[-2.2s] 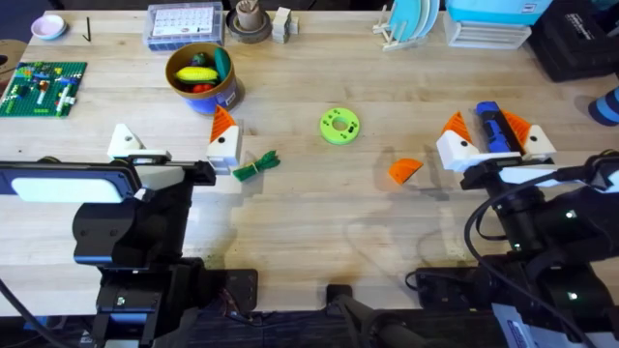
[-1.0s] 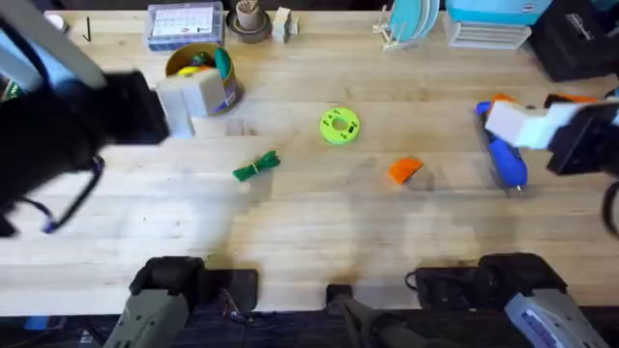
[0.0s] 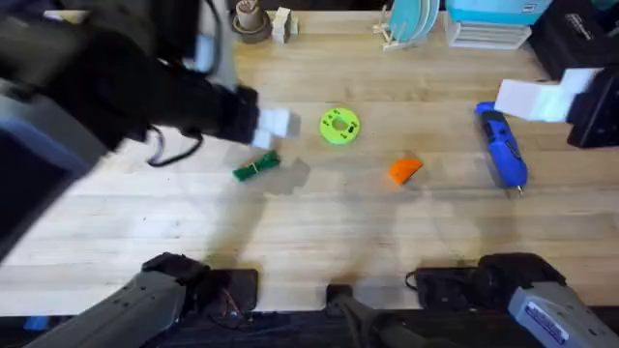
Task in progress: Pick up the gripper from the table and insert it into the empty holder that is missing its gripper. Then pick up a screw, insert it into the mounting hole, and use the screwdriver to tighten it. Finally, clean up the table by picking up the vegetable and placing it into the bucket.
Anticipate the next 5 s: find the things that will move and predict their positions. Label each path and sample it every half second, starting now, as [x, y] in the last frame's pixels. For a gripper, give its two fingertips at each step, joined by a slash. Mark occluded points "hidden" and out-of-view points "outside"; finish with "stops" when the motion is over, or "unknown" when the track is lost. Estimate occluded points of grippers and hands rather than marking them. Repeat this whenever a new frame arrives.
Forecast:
left gripper: [224, 89]/[292, 130] [216, 101]/[281, 139] [208, 113]/[270, 147] [191, 104]/[267, 130] [168, 82]/[269, 97] [145, 59]/[270, 64] [142, 44]/[279, 54] [160, 27]/[292, 44] [179, 46]/[296, 64] [196, 95]/[293, 110] [206, 124]/[292, 138]

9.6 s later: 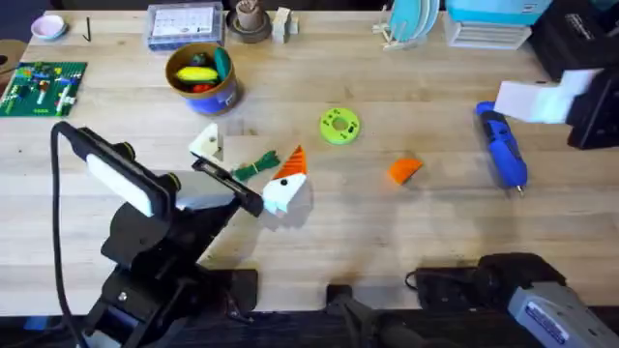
orange gripper finger: [405, 170] [405, 170] [405, 170] [405, 170] [405, 170] [405, 170] [405, 170] [405, 170] [405, 170] [405, 170] [410, 159]
left gripper: [215, 123]/[301, 145] [215, 123]/[301, 145] [215, 123]/[301, 145] [215, 123]/[301, 145] [217, 123]/[303, 146] [227, 126]/[310, 157] [262, 139]/[333, 197] [273, 144]/[339, 211] stops
right gripper: [502, 90]/[555, 92] [502, 90]/[555, 92] [465, 95]/[509, 93] [450, 108]/[491, 104] [437, 121]/[476, 116] [432, 137]/[469, 130] [423, 146]/[457, 137] [410, 160]/[442, 149] [396, 172]/[427, 160] [394, 175]/[418, 165] [404, 162]/[418, 157]

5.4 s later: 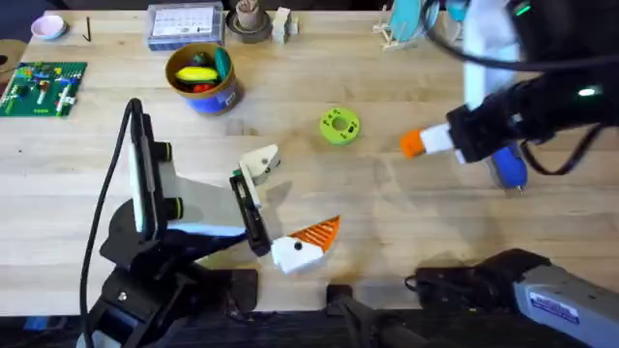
orange gripper finger: [417, 143] [373, 89] [313, 134] [305, 158] [299, 163] [291, 166] [289, 161] [280, 156] [270, 155] stops
left gripper: [277, 146]/[339, 216] [277, 146]/[339, 216] [277, 146]/[339, 216] [277, 146]/[339, 216] [276, 146]/[339, 215] [275, 145]/[339, 214] [273, 144]/[339, 212] [267, 141]/[336, 203] [264, 138]/[334, 198] [263, 138]/[334, 196] [272, 141]/[336, 203]
right gripper: [414, 144]/[422, 144] [373, 88]/[379, 96] [320, 130]/[327, 142] [315, 151]/[324, 165] [309, 154]/[319, 169] [300, 157]/[310, 172] [298, 153]/[307, 168] [285, 148]/[293, 163] [271, 148]/[279, 163] [271, 148]/[279, 163] [276, 147]/[284, 164]

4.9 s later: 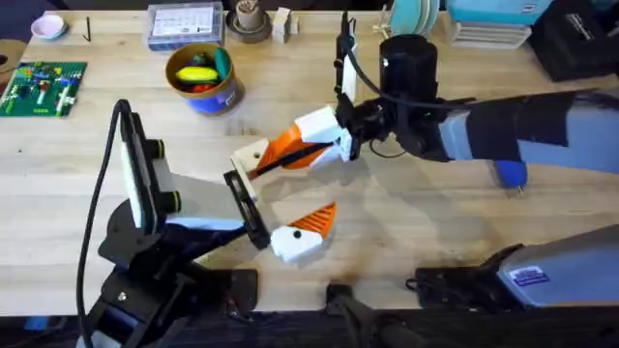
left gripper: [267, 139]/[336, 201] [292, 150]/[338, 209] [311, 159]/[339, 215] stops
right gripper: [274, 150]/[282, 166] [284, 136]/[292, 155] [298, 115]/[305, 136] [329, 73]/[339, 90] [354, 80]/[380, 81] [346, 124]/[373, 114] [337, 133]/[363, 120] [339, 132]/[360, 119] [343, 131]/[358, 121] [349, 128]/[355, 124] [351, 127]/[357, 123]

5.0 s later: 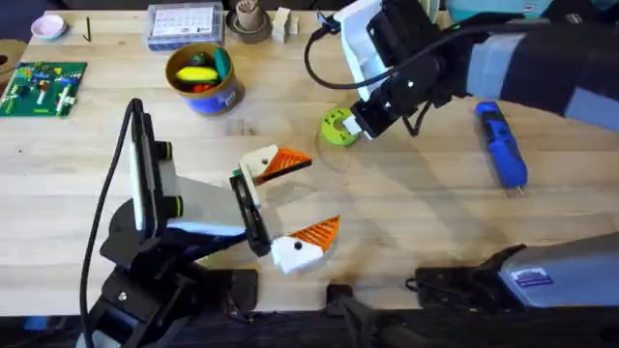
right gripper: [351, 127]/[357, 123] [324, 119]/[330, 116] [297, 112]/[303, 108] [279, 122]/[284, 118] [266, 142]/[272, 139] [258, 155]/[264, 152] [258, 157]/[264, 154] stops

